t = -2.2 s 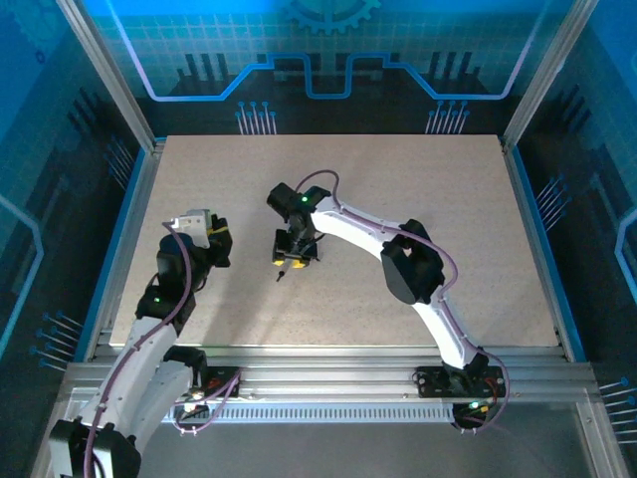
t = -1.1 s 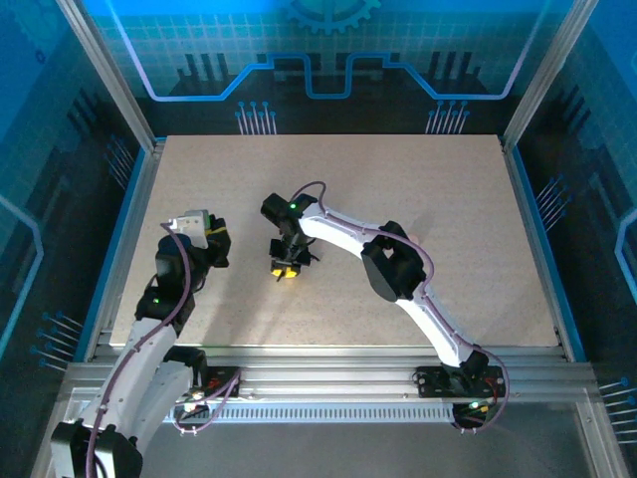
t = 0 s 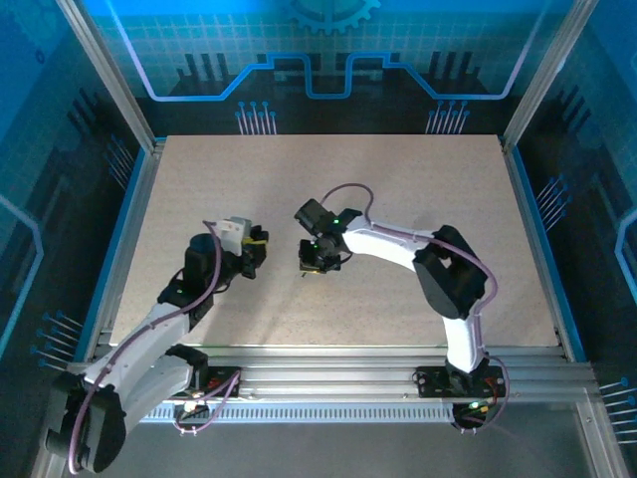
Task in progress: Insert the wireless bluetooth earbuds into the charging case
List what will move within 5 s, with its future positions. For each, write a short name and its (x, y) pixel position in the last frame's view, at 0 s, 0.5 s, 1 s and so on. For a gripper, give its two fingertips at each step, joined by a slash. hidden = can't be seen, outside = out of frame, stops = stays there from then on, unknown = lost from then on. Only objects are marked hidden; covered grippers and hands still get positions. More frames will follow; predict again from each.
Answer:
black charging case: (259, 236) (288, 244) (313, 250) (315, 250) stops
robot's left gripper: (259, 241)/(264, 243) (287, 250)/(291, 253) (311, 254)/(314, 258) (317, 257)/(320, 261) (318, 254)/(321, 259) stops
robot's right gripper: (306, 269)/(310, 269) (327, 254)/(330, 255) (338, 238)/(342, 239) (337, 242)/(340, 241) (328, 245)/(331, 244) (326, 247)/(329, 246) (328, 245)/(331, 244) (326, 238)/(329, 237) stops

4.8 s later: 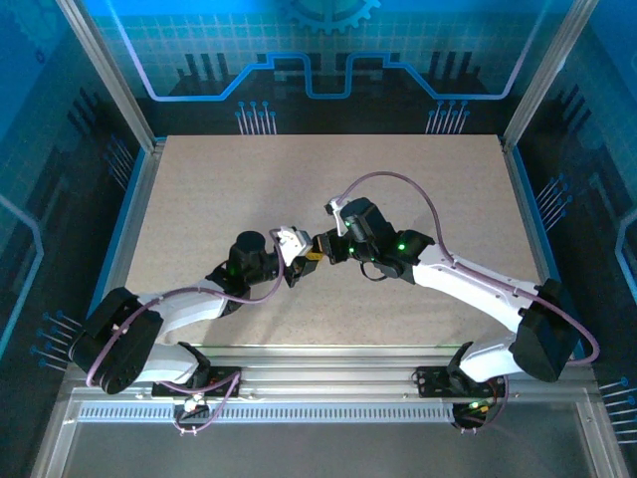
robot's right gripper: (323, 239)/(326, 238) (324, 241)/(327, 240) (324, 241)/(327, 240) (322, 243)/(325, 242) (318, 246)/(324, 243) (315, 244)/(324, 240) (314, 234)/(327, 229) (329, 228)/(339, 230) (323, 235)/(330, 238) (320, 234)/(327, 238) (318, 235)/(325, 238)

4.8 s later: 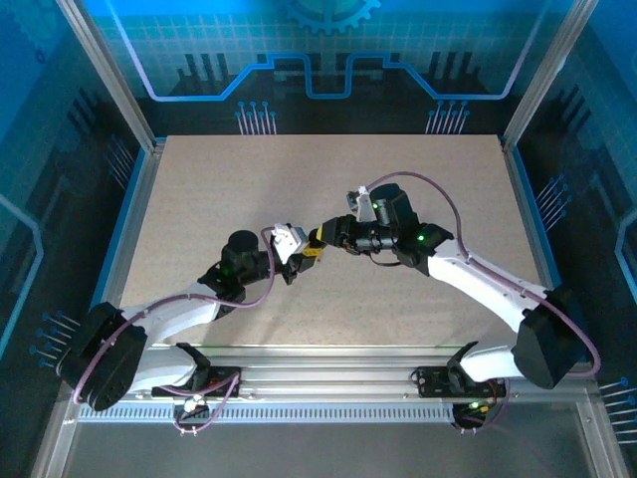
black charging case: (316, 240) (316, 240) (316, 241) (314, 240) (304, 237) (287, 235) (277, 240) (270, 244) (265, 246) stops
black earbud: (317, 242) (317, 242) (317, 243) (316, 242) (306, 239) (289, 236) (278, 240) (272, 244) (267, 246) stops
robot's left gripper: (317, 244)/(320, 249) (317, 244)/(320, 249) (317, 244)/(320, 249) (317, 244)/(319, 249) (305, 240)/(309, 244) (288, 237)/(292, 240) (278, 245)/(282, 247) (271, 250)/(276, 252) (264, 253)/(268, 255) stops
robot's right gripper: (319, 235)/(326, 239) (318, 236)/(324, 239) (315, 234)/(321, 237) (318, 232)/(325, 234) (332, 233)/(341, 232) (336, 237)/(346, 234) (335, 244)/(345, 238) (326, 248)/(335, 241) (313, 256)/(321, 248) (306, 258)/(314, 250) (306, 259)/(314, 251)

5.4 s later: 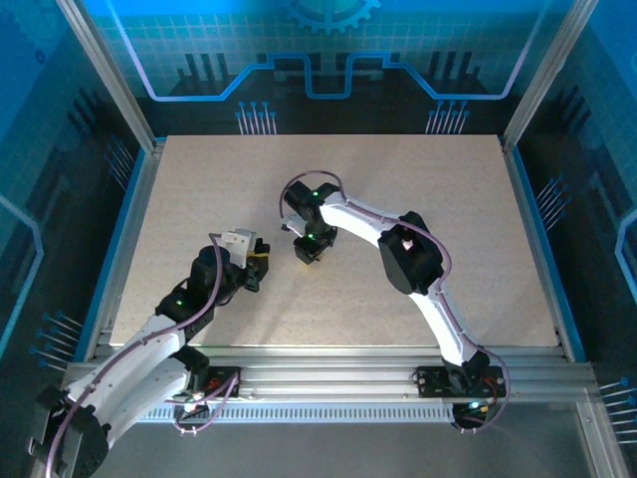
black charging case: (260, 248) (260, 248) (260, 248) (269, 247) (283, 244) stops
black earbud: (262, 248) (262, 248) (262, 248) (271, 247) (285, 244) (288, 242) (289, 241) hidden hidden hidden hidden
robot's left gripper: (260, 254)/(265, 255) (260, 253)/(265, 254) (259, 255)/(264, 256) (268, 253)/(273, 255) (284, 250)/(288, 253) (291, 245)/(295, 248) stops
robot's right gripper: (307, 260)/(315, 253) (309, 260)/(315, 254) (310, 258)/(315, 253) (315, 249)/(321, 246) (317, 229)/(323, 228) (302, 223)/(309, 222) (296, 222)/(302, 220) (290, 228)/(296, 226) stops

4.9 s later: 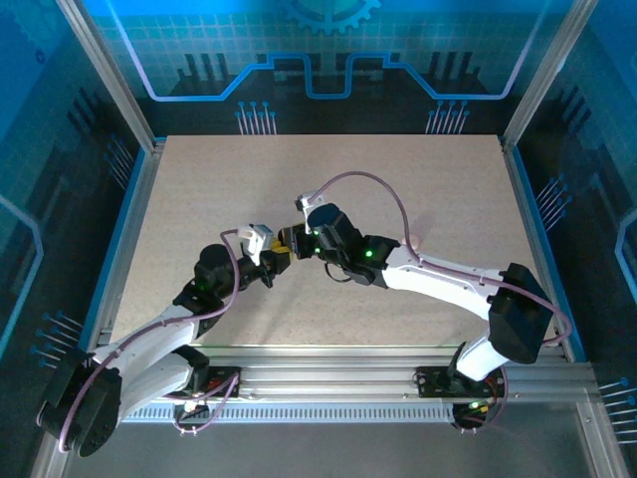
black earbud: hidden hidden hidden hidden hidden hidden (307, 251) (319, 244) (324, 239) stops
robot's right gripper: (288, 231)/(295, 228) (287, 231)/(294, 229) (287, 233)/(296, 231) (287, 233)/(299, 231) (286, 233)/(300, 230) (285, 232)/(300, 229) (289, 226)/(305, 223) (305, 228)/(321, 227) (313, 227)/(327, 223) (323, 234)/(336, 228) (317, 233)/(327, 227)

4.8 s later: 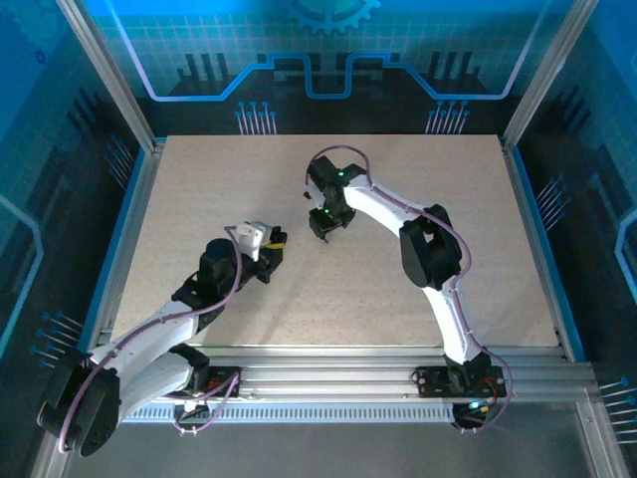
black charging case: (277, 237) (277, 238) (277, 238) (276, 239) (276, 239) (276, 239) (277, 239) (281, 239) (288, 235) (294, 231) (294, 231)
black earbud: (279, 238) (279, 238) (279, 239) (278, 239) (278, 239) (278, 239) (279, 239) (283, 239) (290, 236) (296, 232) (296, 232)
robot's left gripper: (277, 242)/(282, 245) (276, 243)/(281, 245) (276, 243)/(280, 246) (276, 244)/(280, 246) (275, 244)/(280, 246) (276, 244)/(280, 247) (277, 244)/(281, 246) (281, 244)/(285, 247) (288, 240)/(292, 242) (295, 235)/(299, 238) (296, 235)/(300, 239)
robot's right gripper: (320, 232)/(330, 227) (318, 236)/(327, 231) (318, 236)/(327, 231) (317, 239)/(326, 234) (321, 239)/(326, 236) (322, 238)/(326, 236) (322, 228)/(327, 227) (327, 224)/(332, 223) (324, 214)/(329, 214) (312, 215)/(317, 214) (304, 219)/(309, 218)

